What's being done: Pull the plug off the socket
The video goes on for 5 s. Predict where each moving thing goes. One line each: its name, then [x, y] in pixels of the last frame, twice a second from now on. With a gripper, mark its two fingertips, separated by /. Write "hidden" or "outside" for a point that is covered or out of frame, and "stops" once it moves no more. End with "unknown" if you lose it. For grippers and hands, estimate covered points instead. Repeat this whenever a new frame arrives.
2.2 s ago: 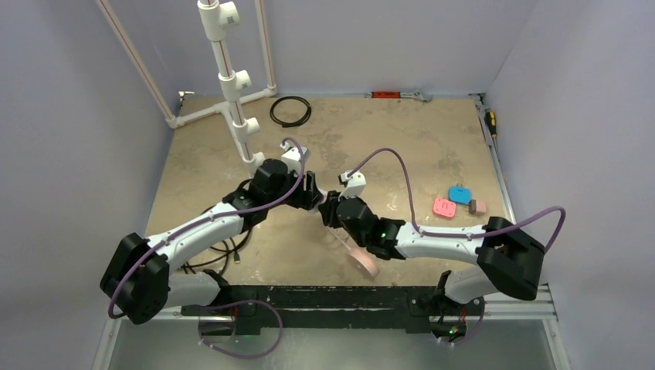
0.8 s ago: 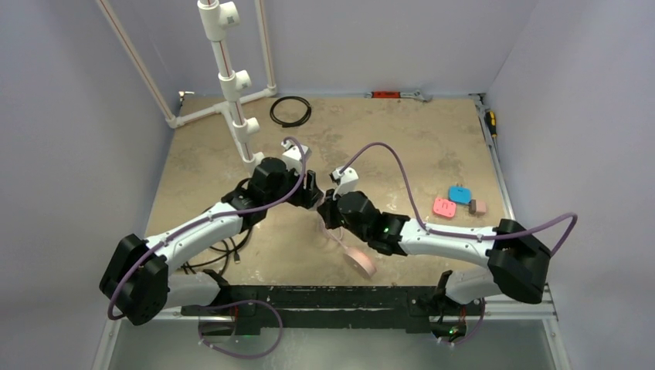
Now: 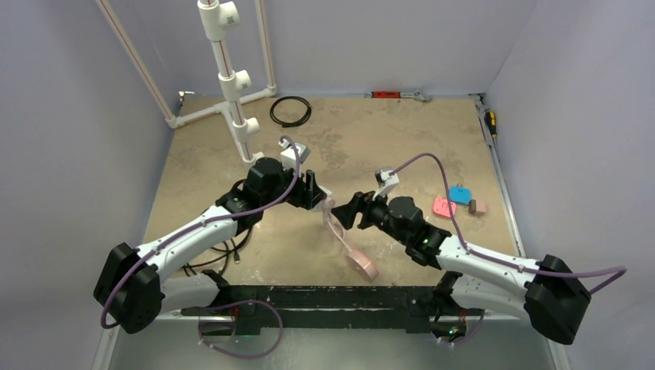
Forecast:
robot's right gripper: [331, 209]/[349, 203] [326, 211]/[339, 205] [320, 206]/[332, 202] [320, 206]/[333, 202] [322, 207]/[331, 205] [316, 208]/[324, 206] [322, 208]/[329, 206] [322, 208]/[330, 206] [321, 211]/[330, 209] stops

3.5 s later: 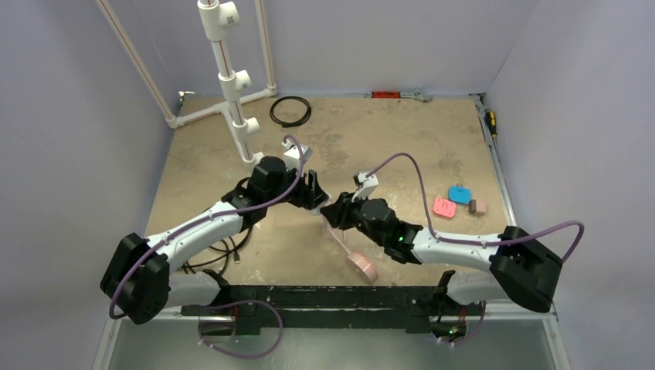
robot's left gripper: [314, 191]/[328, 196] [314, 192]/[328, 197] [318, 189]/[332, 195] [319, 191]/[332, 196] [322, 189]/[331, 194] [316, 180]/[336, 195] [320, 186]/[339, 202] stops
robot's right gripper: [321, 208]/[330, 206] [321, 211]/[330, 209] [326, 209]/[333, 206] [325, 211]/[335, 209] [328, 212]/[336, 210] [337, 208]/[345, 206] [338, 209]/[345, 207] [337, 210]/[344, 208] [335, 208]/[343, 205] [328, 211]/[337, 209] [334, 210]/[341, 208]

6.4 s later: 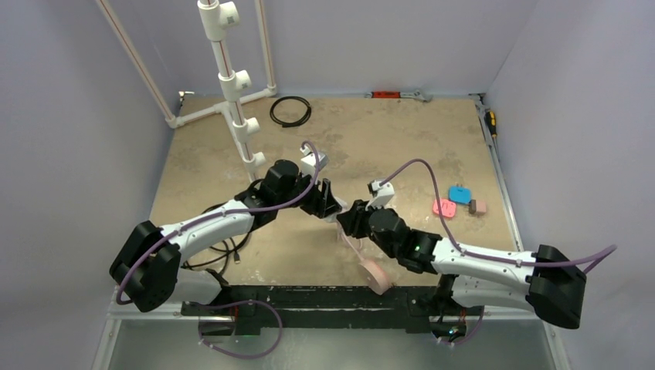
pink round socket with cord: [375, 275] [373, 275] [369, 271] [362, 264] stops
white cube plug adapter: [336, 207] [337, 205] [331, 203] [321, 202] stops
robot's left gripper: [327, 199]/[339, 206] [329, 193]/[342, 200] [329, 194]/[341, 201] [310, 192]/[324, 195] [310, 193]/[324, 195] [309, 193]/[323, 195] [309, 193]/[323, 195] [308, 194]/[322, 195] [307, 192]/[321, 194] [313, 192]/[327, 194] [315, 191]/[328, 194]
robot's right gripper: [338, 215]/[348, 213] [345, 207]/[353, 206] [344, 209]/[357, 207] [339, 205]/[360, 193] [327, 211]/[343, 204] [321, 204]/[335, 201] [322, 202]/[332, 200] [321, 202]/[328, 201] [322, 200]/[330, 199] [329, 201]/[335, 199] [331, 201]/[337, 198]

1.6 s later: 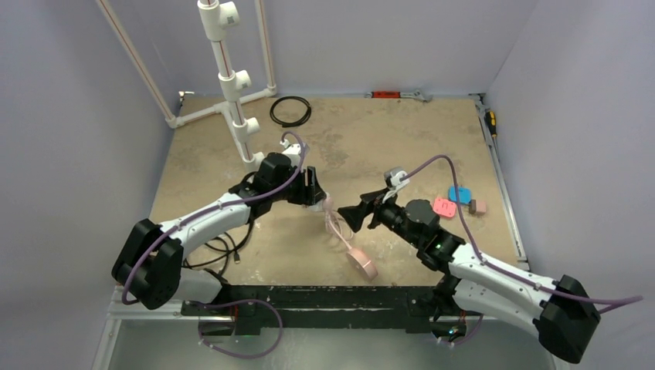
robot's right gripper: [339, 208]/[360, 195] [325, 210]/[341, 204] [322, 202]/[334, 200] [321, 202]/[330, 200] [322, 201]/[329, 200] [322, 200]/[330, 199] [331, 201]/[336, 198] [332, 201]/[340, 198] [326, 217]/[339, 209] [319, 220]/[330, 216] [331, 215]/[333, 214]

